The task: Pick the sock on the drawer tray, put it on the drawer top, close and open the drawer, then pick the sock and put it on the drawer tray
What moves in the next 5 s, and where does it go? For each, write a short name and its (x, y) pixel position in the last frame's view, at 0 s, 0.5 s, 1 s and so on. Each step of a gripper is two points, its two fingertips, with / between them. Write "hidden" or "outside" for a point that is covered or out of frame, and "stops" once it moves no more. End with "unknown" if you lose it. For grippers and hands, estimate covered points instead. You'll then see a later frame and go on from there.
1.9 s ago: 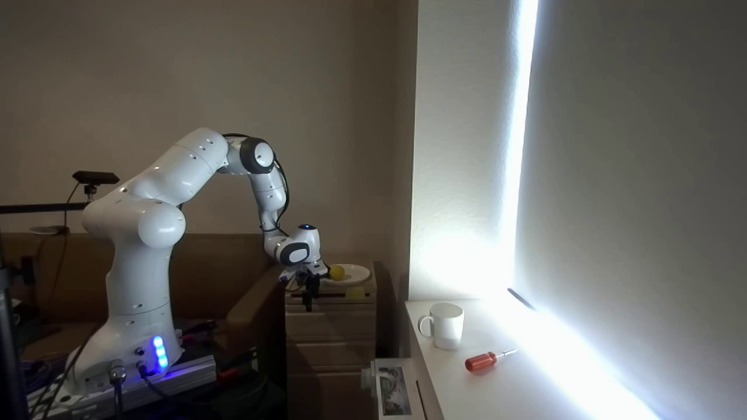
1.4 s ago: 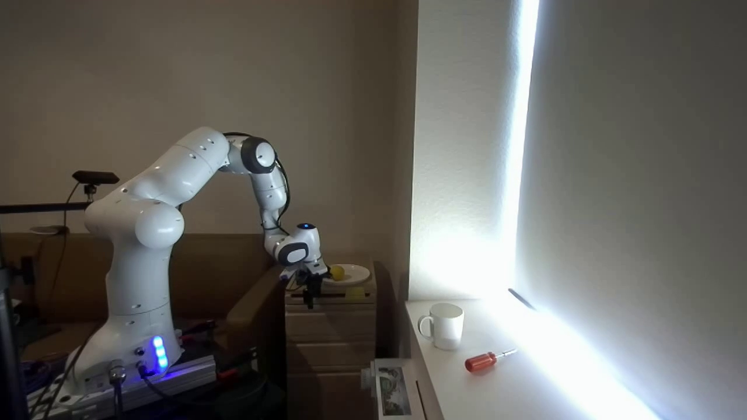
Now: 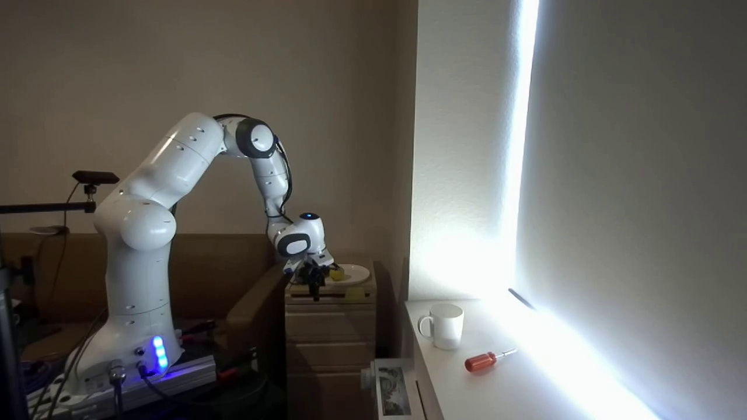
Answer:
gripper: (318, 300)/(323, 286) (311, 308)/(315, 294) (307, 308)/(312, 294) (307, 308)/(312, 295) (307, 311)/(313, 297) (309, 312)/(314, 299) (320, 317)/(325, 304) (317, 302)/(321, 289) (315, 300)/(319, 287) (312, 305)/(317, 292) (314, 307)/(319, 294)

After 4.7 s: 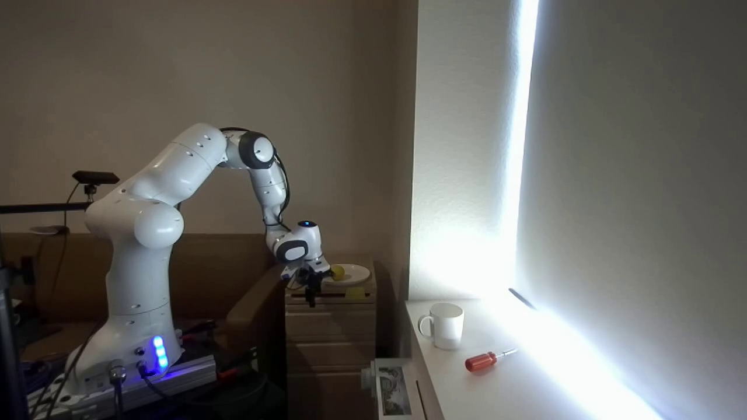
gripper: (314, 307)/(319, 294) (313, 309)/(318, 296) (311, 310)/(317, 296) (311, 310)/(316, 297) (315, 312)/(319, 300) (329, 319)/(334, 307) (322, 316)/(327, 304) (317, 311)/(320, 298) stops

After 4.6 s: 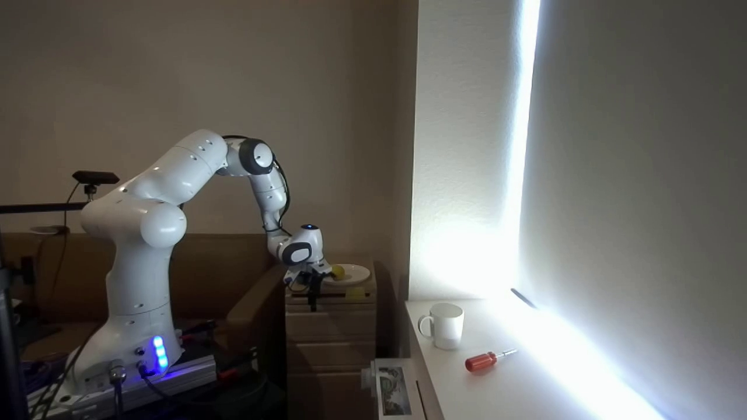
gripper: (315, 311)/(318, 299) (316, 310)/(321, 300) (325, 323)/(332, 313) (325, 323)/(331, 312) (314, 315)/(318, 303) (313, 307)/(315, 295) stops

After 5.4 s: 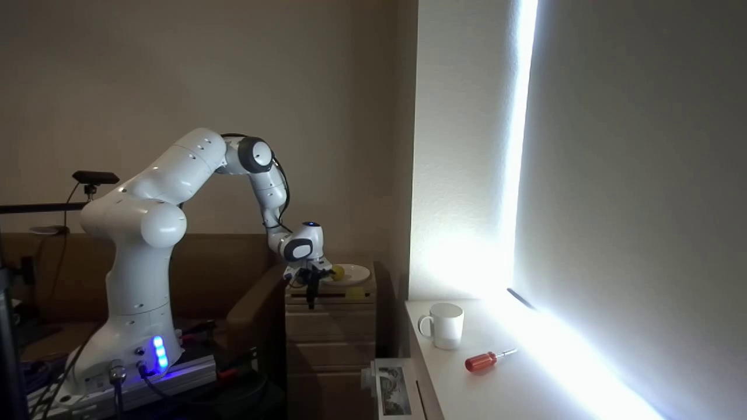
gripper: (313, 308)/(316, 297) (313, 309)/(316, 299) (320, 318)/(324, 308) (318, 312)/(321, 300) (301, 305)/(301, 293) (302, 306)/(302, 294) (303, 311)/(304, 299) (303, 310)/(307, 298) (305, 309)/(310, 297) stops

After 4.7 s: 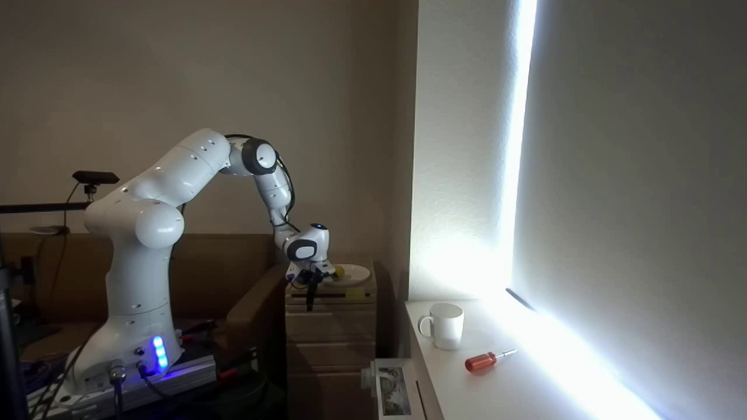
gripper: (311, 311)/(313, 299) (314, 310)/(317, 300) (325, 340)/(332, 333) (323, 319)/(328, 310) (313, 305)/(317, 296) (311, 305)/(315, 296) (313, 306)/(316, 296) stops

